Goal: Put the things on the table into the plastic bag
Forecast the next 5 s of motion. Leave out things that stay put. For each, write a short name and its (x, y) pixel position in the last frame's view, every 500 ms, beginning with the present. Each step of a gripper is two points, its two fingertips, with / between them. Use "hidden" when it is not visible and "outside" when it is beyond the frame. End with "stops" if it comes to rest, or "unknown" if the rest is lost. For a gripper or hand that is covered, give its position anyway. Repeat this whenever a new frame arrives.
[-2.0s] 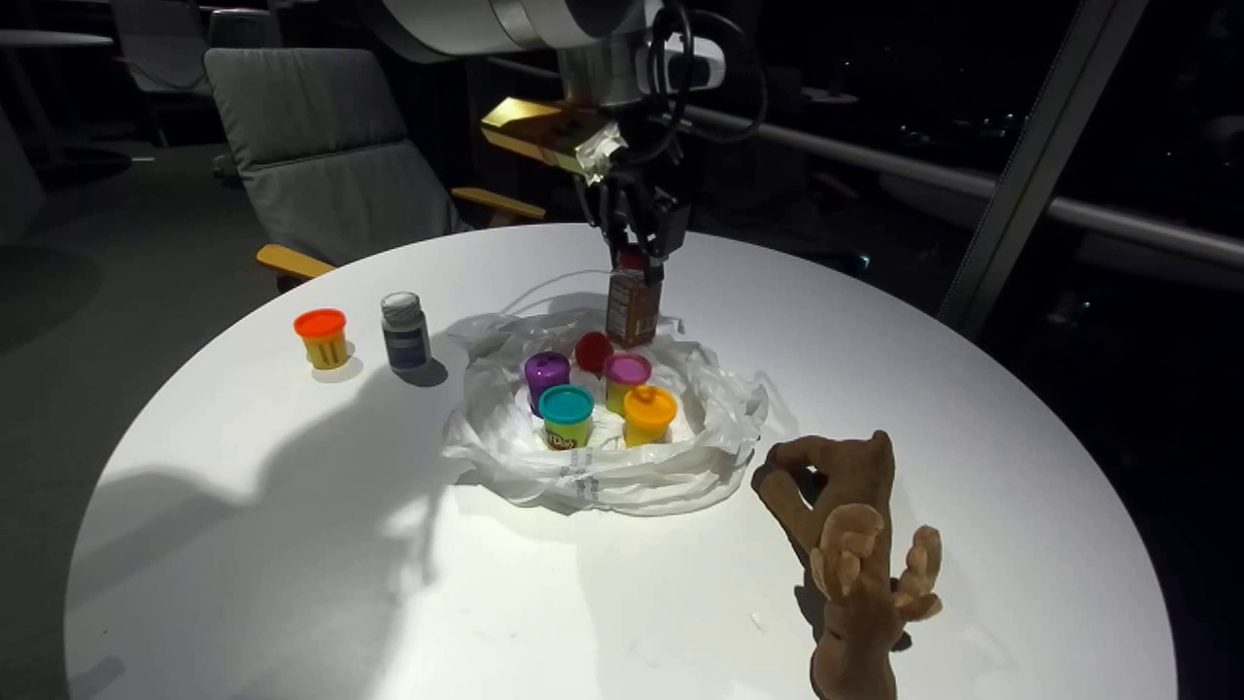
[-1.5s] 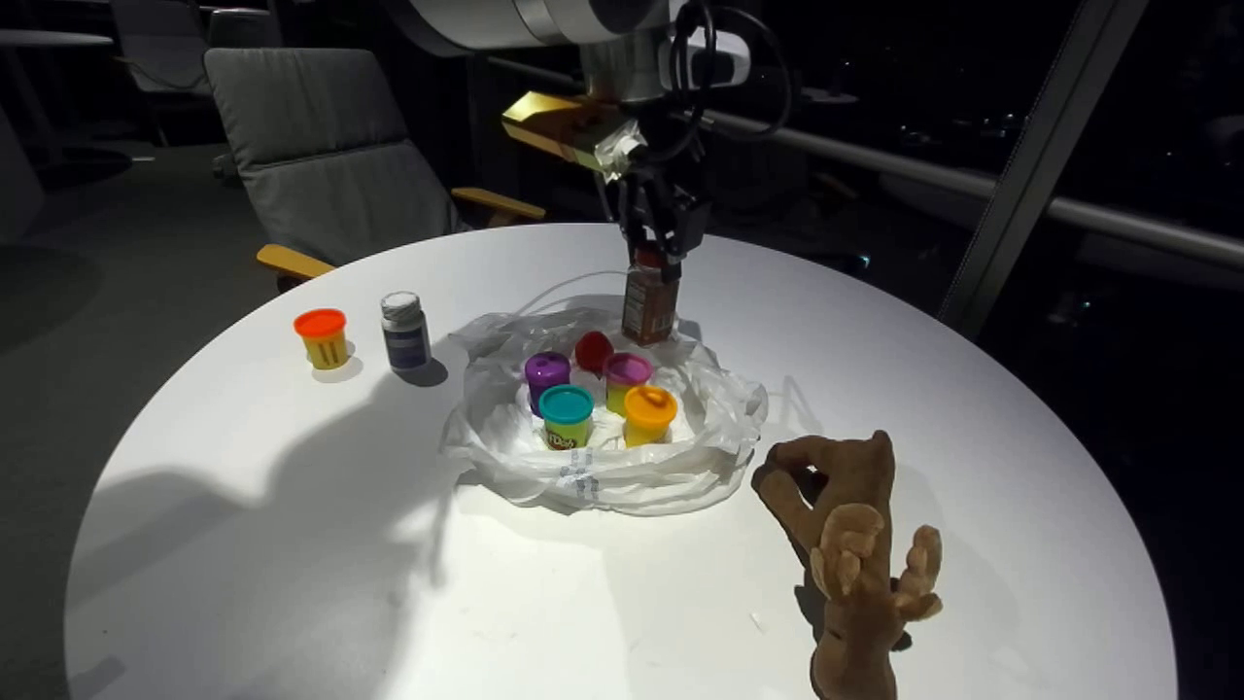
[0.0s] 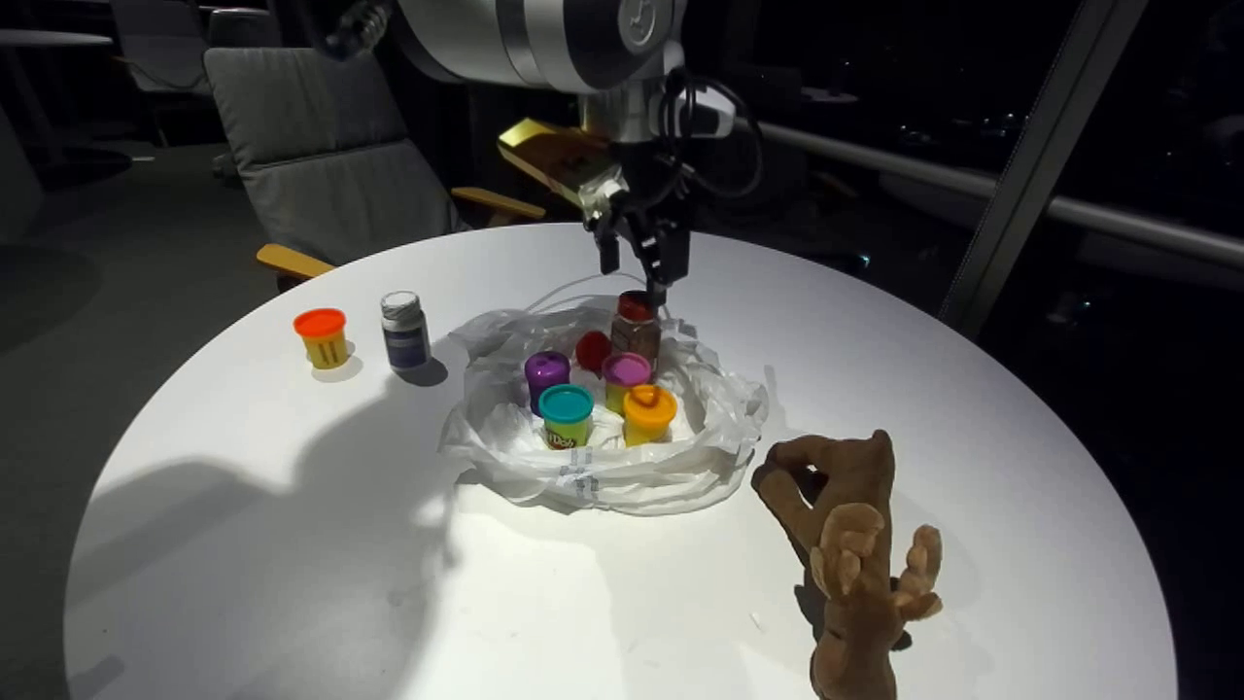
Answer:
white bottle with blue label: (406, 332) (406, 332) (409, 334) (412, 337) (419, 333) (456, 292) (525, 266) (547, 312) (555, 326) (552, 348) (558, 350)
black two-finger gripper: (608, 270)/(657, 301) (456, 196)/(510, 225) (426, 231)/(474, 255) (406, 274)/(447, 294) (393, 306)/(428, 321) (426, 266)/(460, 280) (496, 237)/(531, 253) (520, 285)/(555, 300) (530, 299)/(565, 316) (522, 316)/(558, 336) (423, 243)/(480, 272)

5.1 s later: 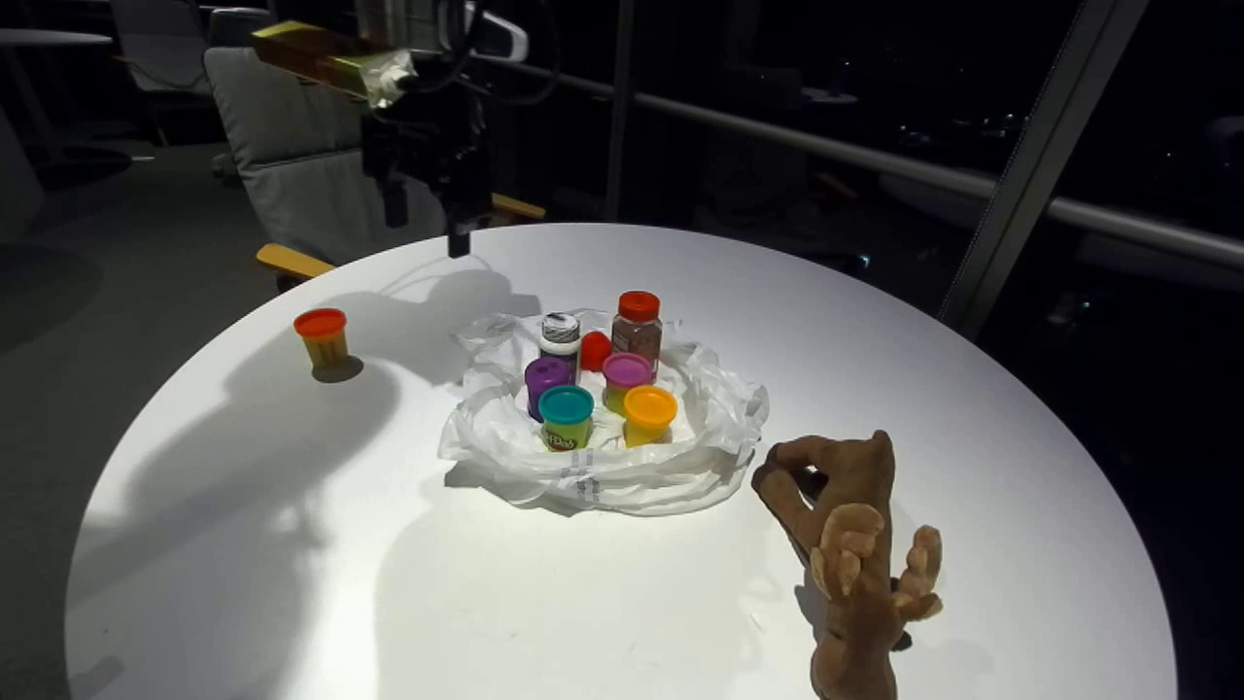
yellow tub with red-orange lid: (323, 338) (323, 338) (323, 338) (329, 340) (358, 324) (454, 279) (583, 335) (615, 397) (588, 409) (584, 420) (598, 434)
black two-finger gripper: (396, 224)/(459, 255) (274, 267)/(342, 295) (251, 311)/(319, 338) (299, 326)/(353, 348) (337, 310)/(380, 331) (433, 262)/(474, 285) (562, 305)/(607, 342) (596, 365)/(639, 412) (574, 375)/(618, 421) (572, 391)/(621, 436) (584, 404)/(631, 445)

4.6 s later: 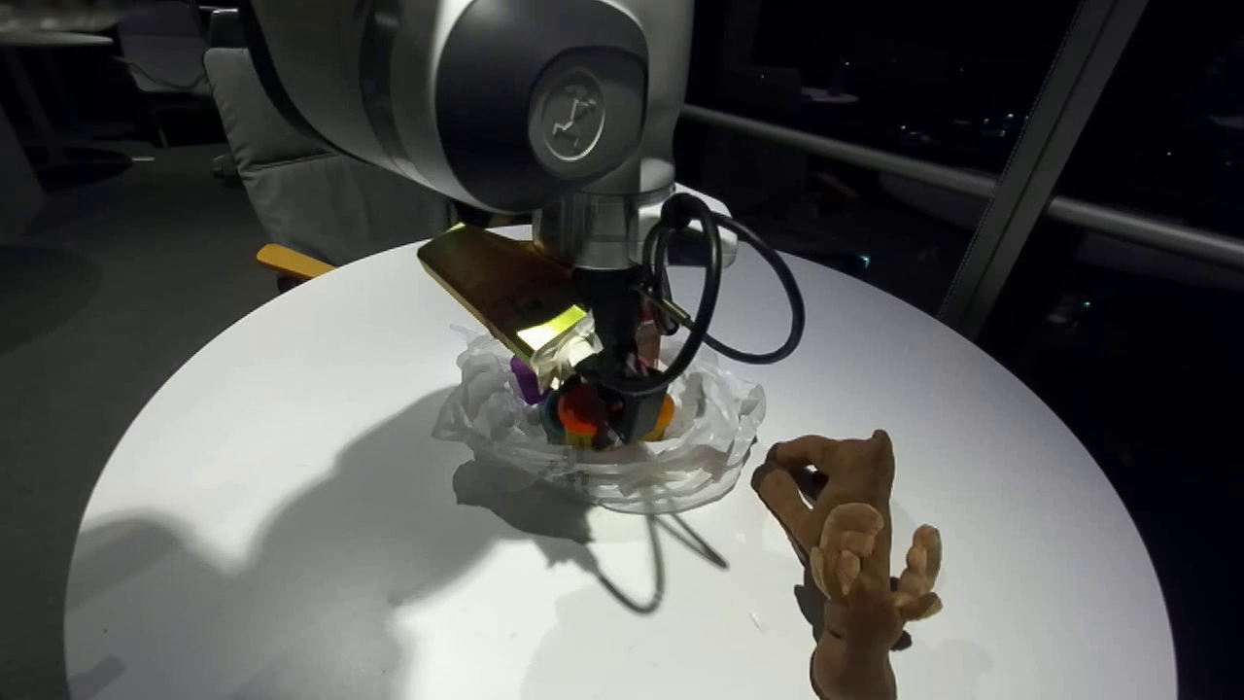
yellow tub with red-orange lid: (585, 422) (602, 437) stops
brown plush moose: (849, 554) (849, 554) (849, 554) (849, 554) (849, 554) (856, 558) (869, 564) (942, 540) (823, 365) (565, 273) (534, 353)
black two-finger gripper: (573, 395)/(624, 439) (586, 406)/(633, 447) (660, 427)/(732, 482) (737, 449)/(837, 519) (802, 466)/(918, 536) (847, 478)/(930, 523) (884, 491)/(915, 511) (956, 462)/(980, 480) (842, 290)/(868, 306) (585, 213)/(607, 225) (547, 304)/(569, 315)

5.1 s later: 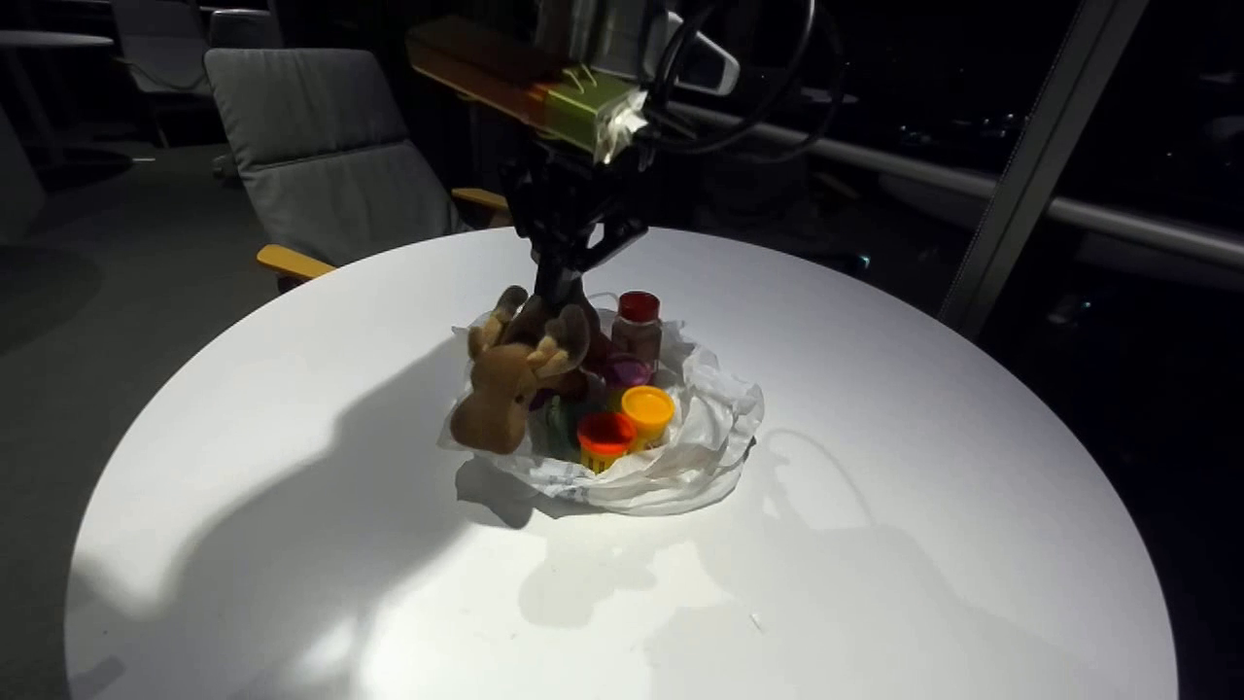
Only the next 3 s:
brown plush moose: (533, 366) (557, 359) (582, 353) (588, 351) (585, 381) stops
black two-finger gripper: (544, 317)/(566, 329) (571, 309)/(592, 319) (597, 301)/(618, 310) (603, 288)/(650, 306) (624, 262)/(699, 299) (634, 247)/(717, 284) outside

